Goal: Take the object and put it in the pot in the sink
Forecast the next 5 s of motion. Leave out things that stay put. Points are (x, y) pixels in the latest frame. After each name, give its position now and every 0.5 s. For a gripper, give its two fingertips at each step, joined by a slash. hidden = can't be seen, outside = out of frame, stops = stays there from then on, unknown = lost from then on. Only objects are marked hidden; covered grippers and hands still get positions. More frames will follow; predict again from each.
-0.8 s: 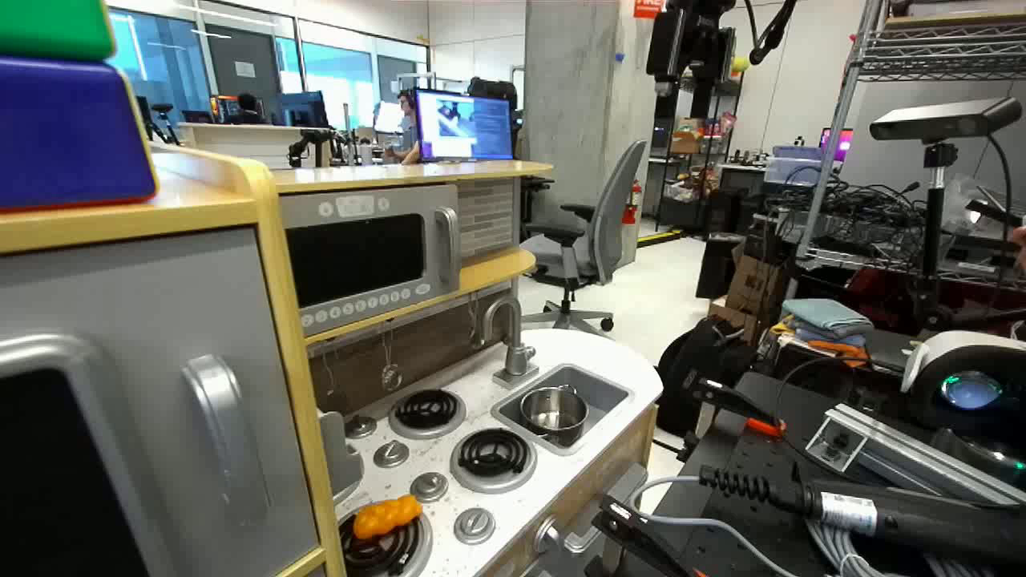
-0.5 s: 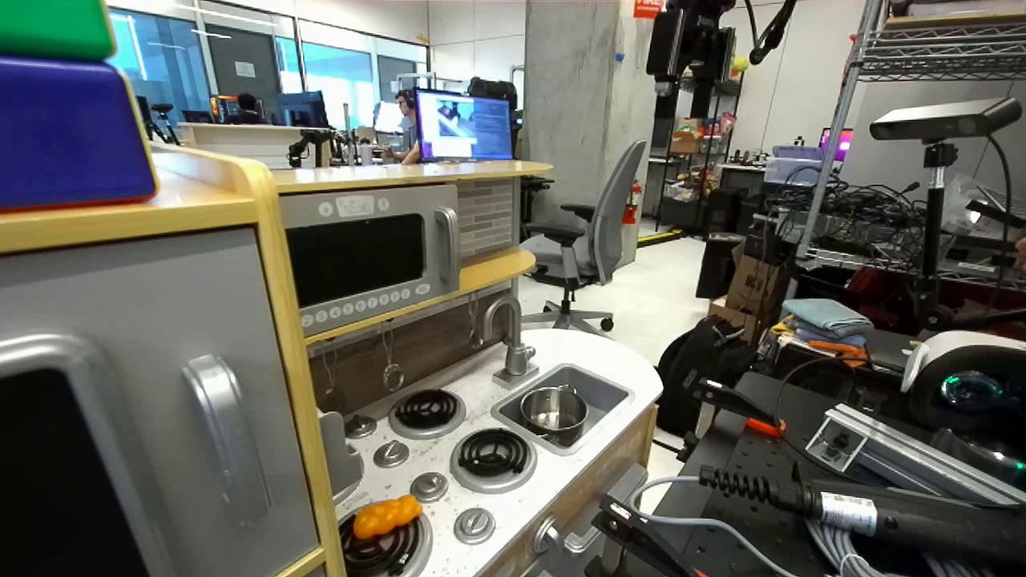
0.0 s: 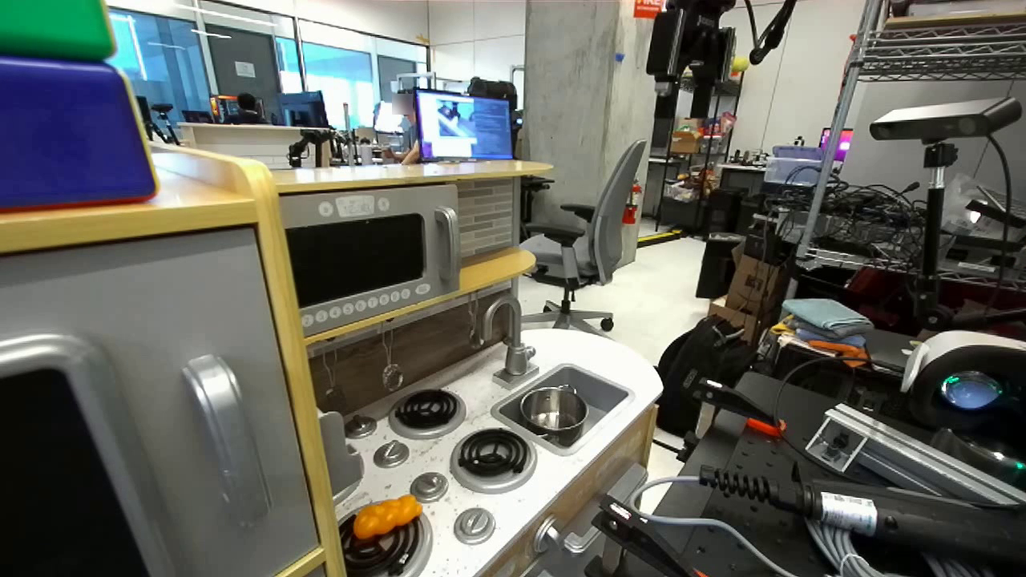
gripper: (699, 118)/(667, 120) (698, 118)/(666, 120) (655, 179)/(627, 186) (629, 231)/(625, 247) (626, 227)/(638, 242) (620, 225)/(656, 235) (626, 236)/(665, 243) (596, 326)/(636, 349) (527, 380)/(562, 421) (521, 385)/(554, 426) (498, 435)/(529, 487)

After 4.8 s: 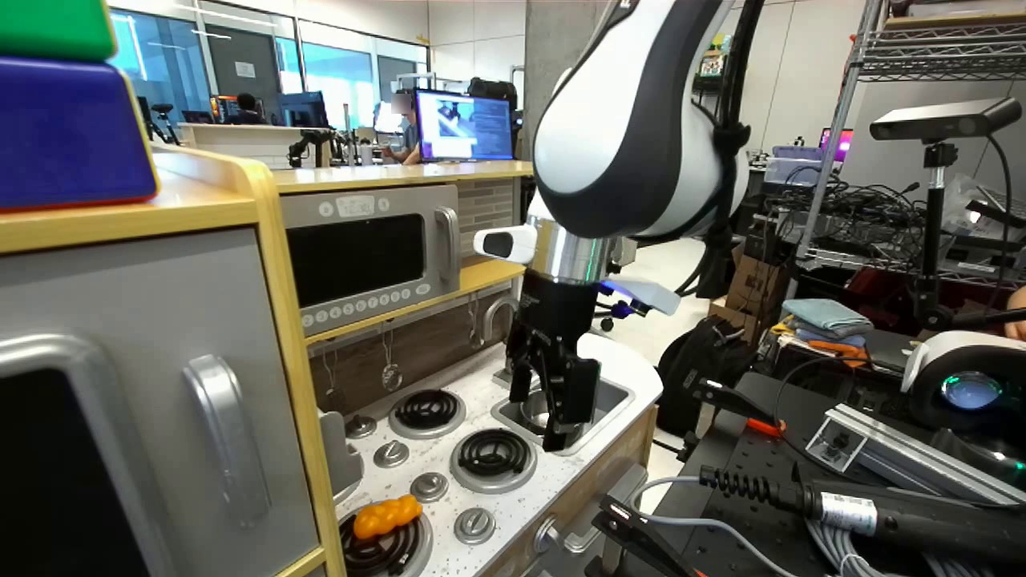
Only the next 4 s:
orange toy food: (386, 516) (386, 516) (386, 516) (386, 516) (386, 516) (389, 504) (426, 463) (465, 419) (505, 404)
gripper: (517, 406)/(550, 451) (452, 463)/(476, 524) (414, 471)/(430, 532) (375, 475)/(375, 538) (371, 487)/(363, 548) (381, 495)/(375, 524) (387, 492)/(380, 516) (449, 414)/(440, 429) (514, 409)/(503, 422)

